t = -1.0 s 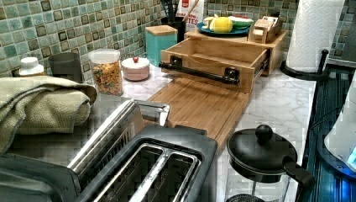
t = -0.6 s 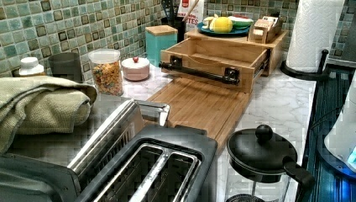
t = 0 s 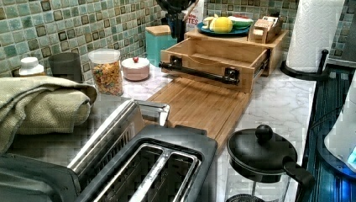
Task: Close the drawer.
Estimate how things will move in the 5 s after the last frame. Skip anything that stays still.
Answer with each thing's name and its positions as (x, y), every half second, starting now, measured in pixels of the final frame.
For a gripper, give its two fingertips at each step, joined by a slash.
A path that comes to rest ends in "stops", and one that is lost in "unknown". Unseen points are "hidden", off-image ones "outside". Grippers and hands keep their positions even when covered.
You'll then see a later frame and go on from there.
wooden drawer with black handle: (215, 62) (215, 62) (215, 62) (215, 62) (215, 62) (215, 62) (216, 61) (219, 58) (225, 55) (231, 51) (232, 50)
black robot gripper: (174, 39)/(179, 36) (186, 61)/(189, 60) (188, 76)/(191, 75) (178, 76)/(181, 75) (176, 79)/(179, 78) (186, 85)/(190, 84) (195, 80)/(198, 80) (201, 73)/(203, 72) (208, 67)/(211, 66) (217, 60)/(220, 59) (219, 59)/(222, 58)

